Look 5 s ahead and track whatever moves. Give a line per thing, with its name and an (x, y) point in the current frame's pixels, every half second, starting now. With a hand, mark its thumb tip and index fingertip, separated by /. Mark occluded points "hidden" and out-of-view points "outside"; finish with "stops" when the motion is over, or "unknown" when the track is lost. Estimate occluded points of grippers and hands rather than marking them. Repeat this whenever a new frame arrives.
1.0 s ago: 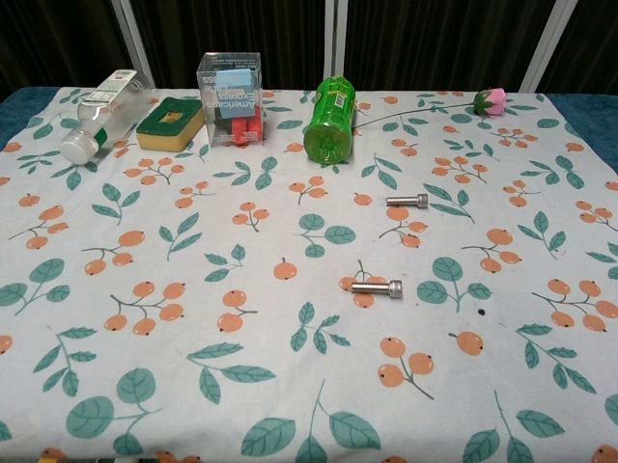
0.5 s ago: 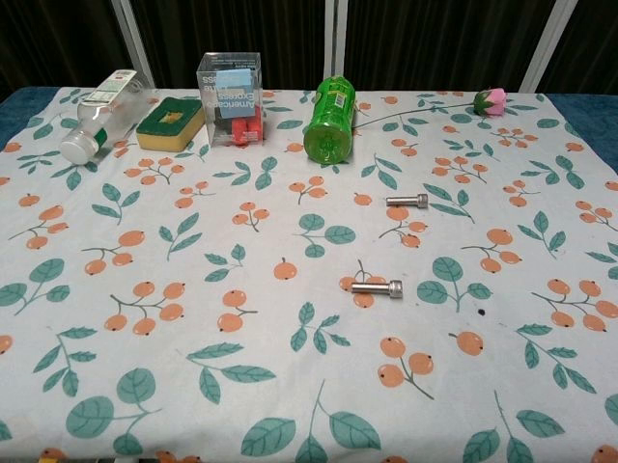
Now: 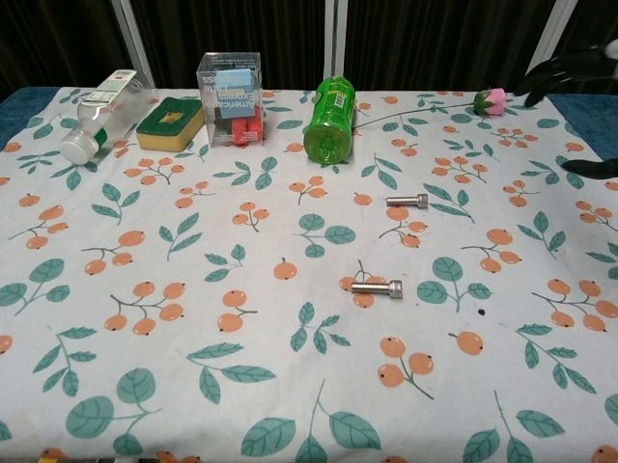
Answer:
silver bolt: (408, 201) (408, 201) (408, 201) (409, 200) (411, 195) (411, 185) (408, 181) (407, 179) (407, 179) hidden (407, 179)
five-fingered robot hand: (564, 166)/(516, 93) (437, 191)/(409, 163) (406, 204)/(386, 185) (398, 211)/(385, 197) (400, 201)/(391, 195) (408, 184)/(400, 178) (414, 173)/(405, 167) (412, 163)/(397, 152) (405, 170)/(377, 144) (382, 270)/(339, 235) (385, 304)/(347, 272)

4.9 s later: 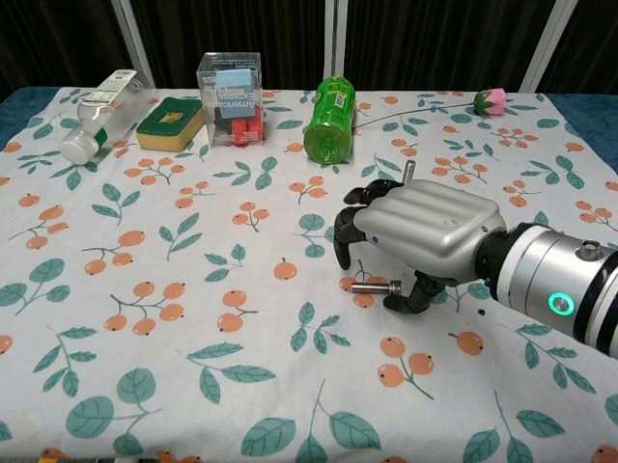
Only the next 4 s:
silver bolt: (379, 288) (385, 293) (388, 294) (386, 284) (384, 255) (385, 245) stops
five-fingered robot hand: (385, 301)/(345, 267) (384, 312)/(355, 288) (380, 307)/(360, 290) (377, 297)/(365, 288) (383, 257)/(372, 248) (390, 241)/(378, 230) (393, 238)/(379, 228) (434, 194)/(411, 167) (495, 131)/(463, 81)

